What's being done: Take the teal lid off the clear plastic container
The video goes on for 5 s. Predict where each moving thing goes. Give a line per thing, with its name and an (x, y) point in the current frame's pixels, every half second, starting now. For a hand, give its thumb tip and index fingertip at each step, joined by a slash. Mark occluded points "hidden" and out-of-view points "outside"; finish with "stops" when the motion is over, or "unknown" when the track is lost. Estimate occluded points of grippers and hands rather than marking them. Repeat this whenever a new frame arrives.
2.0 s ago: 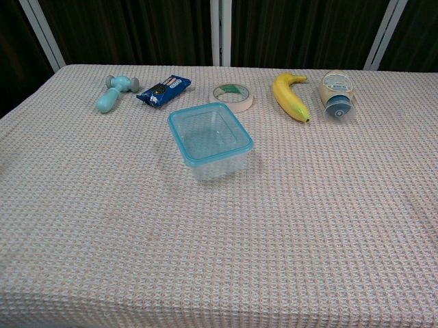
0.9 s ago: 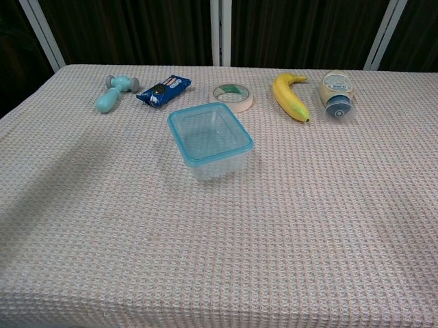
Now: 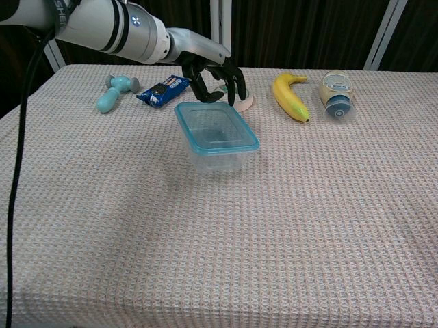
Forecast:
teal lid: (216, 127) (209, 133) (194, 145) (188, 155) (188, 155) (188, 155) (188, 155) (189, 155) (193, 153) (220, 141) (235, 135)
clear plastic container: (217, 139) (211, 145) (195, 155) (190, 165) (190, 165) (190, 165) (190, 165) (190, 165) (193, 164) (220, 152) (234, 146)
left robot hand: (222, 94)/(231, 105) (220, 96)/(227, 108) (185, 101)/(191, 115) (169, 110)/(180, 115) (147, 132)/(189, 88) (135, 163)/(191, 112) (146, 174)/(194, 123) (149, 176)/(192, 124) (155, 183)/(200, 128) (196, 167)/(226, 118) (215, 163)/(237, 113)
right robot hand: outside outside outside outside outside outside outside outside outside (381, 168)/(362, 139) (296, 167)/(283, 137)

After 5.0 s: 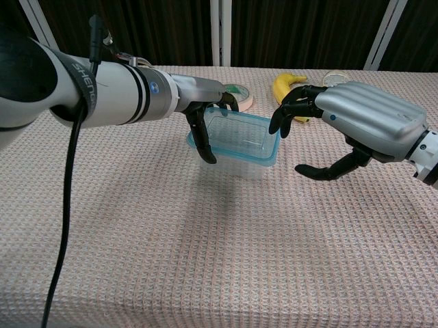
teal lid: (235, 135) (233, 137) (233, 137) (233, 137) (231, 137) (232, 135) (232, 132) (236, 124) (237, 122) (248, 103) (339, 72)
clear plastic container: (234, 146) (233, 147) (233, 148) (232, 148) (231, 148) (231, 148) (231, 148) (232, 152) (232, 153) (233, 161) (233, 161)
left robot hand: (215, 163)/(237, 113) (214, 163)/(235, 115) (214, 165)/(235, 115) (213, 165)/(235, 115) (212, 165)/(234, 115) (211, 167)/(234, 116) (212, 168)/(234, 117) (212, 173)/(239, 121) (209, 163)/(236, 105) (164, 137)/(191, 76) (83, 100)/(96, 34)
right robot hand: (296, 167)/(283, 137) (275, 174)/(263, 133) (264, 171)/(246, 135) (260, 169)/(245, 137) (259, 167)/(245, 135) (261, 160)/(250, 128) (261, 152)/(252, 123) (258, 131)/(258, 123) (256, 128)/(257, 121) (271, 99)/(272, 94) (347, 57)/(350, 51)

